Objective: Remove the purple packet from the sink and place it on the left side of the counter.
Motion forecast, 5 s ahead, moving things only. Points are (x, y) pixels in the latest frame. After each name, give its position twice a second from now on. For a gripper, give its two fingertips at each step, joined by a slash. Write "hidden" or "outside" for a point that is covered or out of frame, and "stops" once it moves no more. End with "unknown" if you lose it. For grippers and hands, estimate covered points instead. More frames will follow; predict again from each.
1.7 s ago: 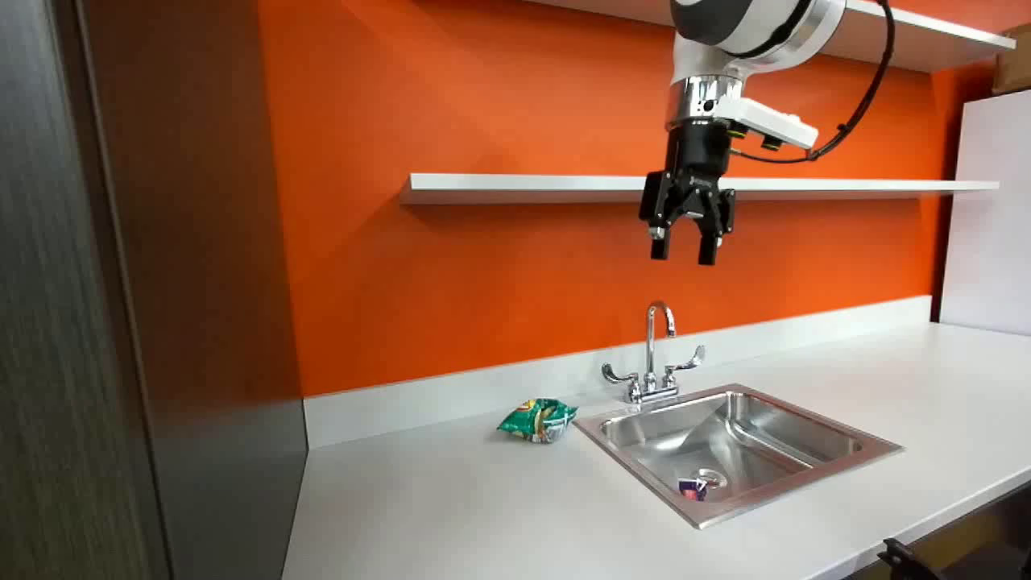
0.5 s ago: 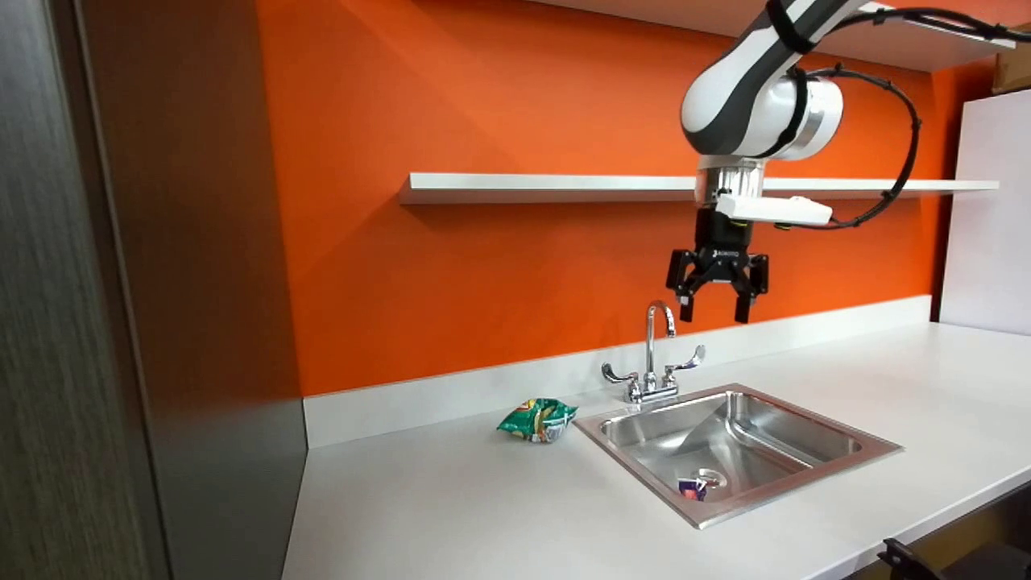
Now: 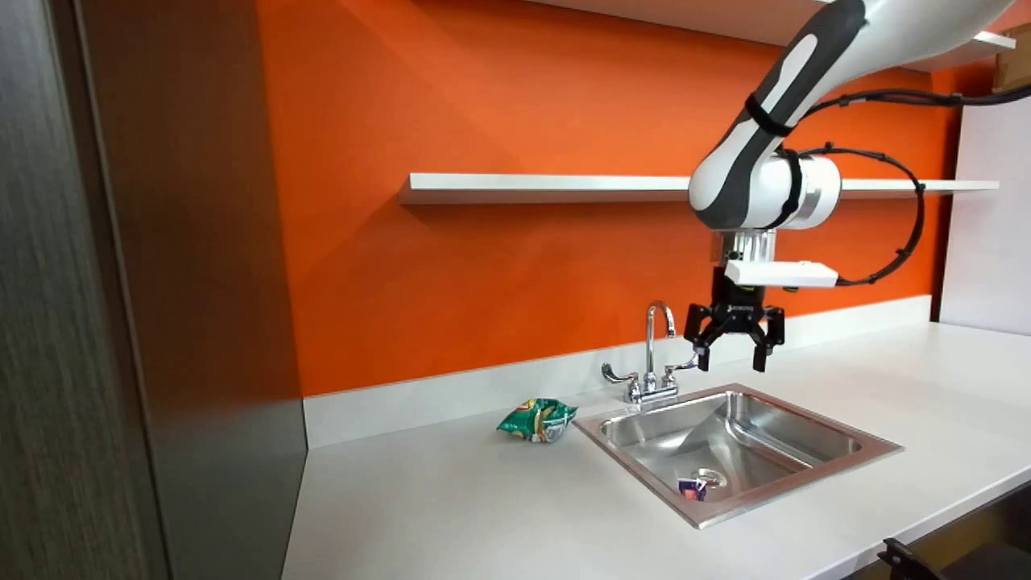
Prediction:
gripper: (755, 369)/(706, 370) (765, 414)/(716, 416) (758, 435)/(711, 440) (753, 441)/(707, 447) (753, 445)/(707, 450) (740, 468)/(693, 473) (735, 480)/(685, 483) (742, 488)/(691, 489) (746, 496)/(694, 497) (741, 495)/(690, 497) (735, 495)/(685, 497)

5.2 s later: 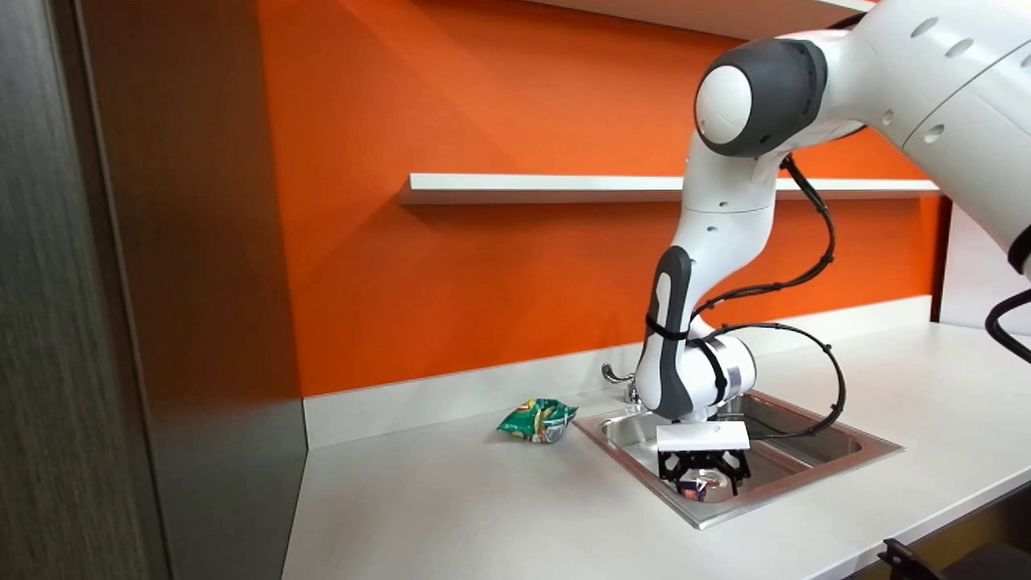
purple protein bar packet: (698, 501) (698, 501) (698, 501) (698, 501) (699, 502) (699, 496) (701, 472) (699, 451) (682, 444) (643, 454) (632, 468)
gripper: (733, 496)/(683, 498) (725, 499)/(676, 502) (726, 502)/(677, 505) (717, 508)/(685, 510) (709, 509)/(692, 510) (705, 503)/(688, 504) (701, 477)/(685, 477) (708, 447)/(692, 449) (679, 432)/(665, 437) (637, 445)/(626, 452) (634, 463)/(624, 472)

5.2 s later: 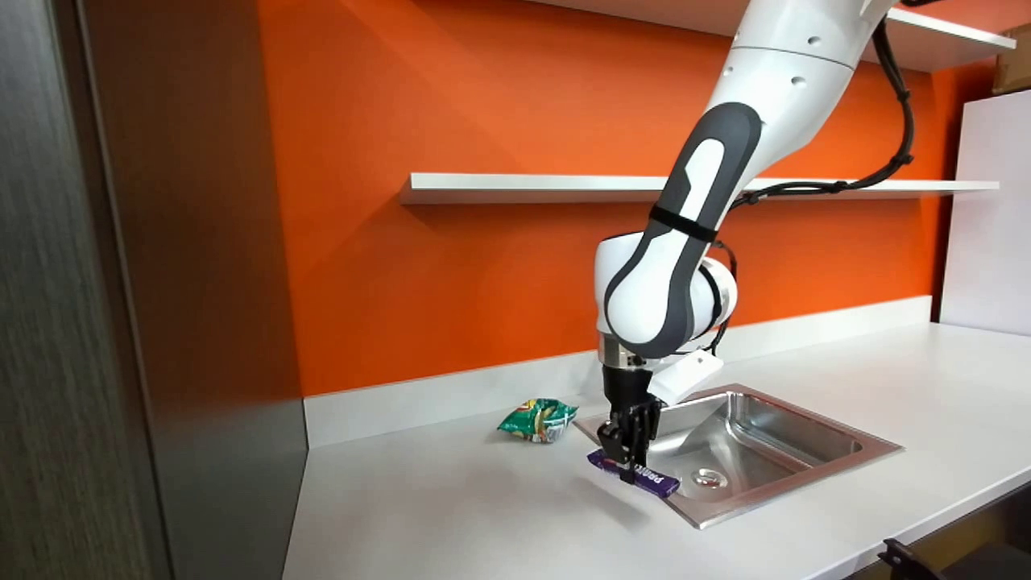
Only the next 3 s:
purple protein bar packet: (633, 474) (632, 481) (632, 487) (633, 493) stops
gripper: (636, 469)/(627, 478) (636, 477)/(627, 487) (634, 484)/(626, 494) (638, 470)/(617, 493) (641, 438)/(612, 461) (670, 416)/(634, 433) (698, 420)/(659, 437)

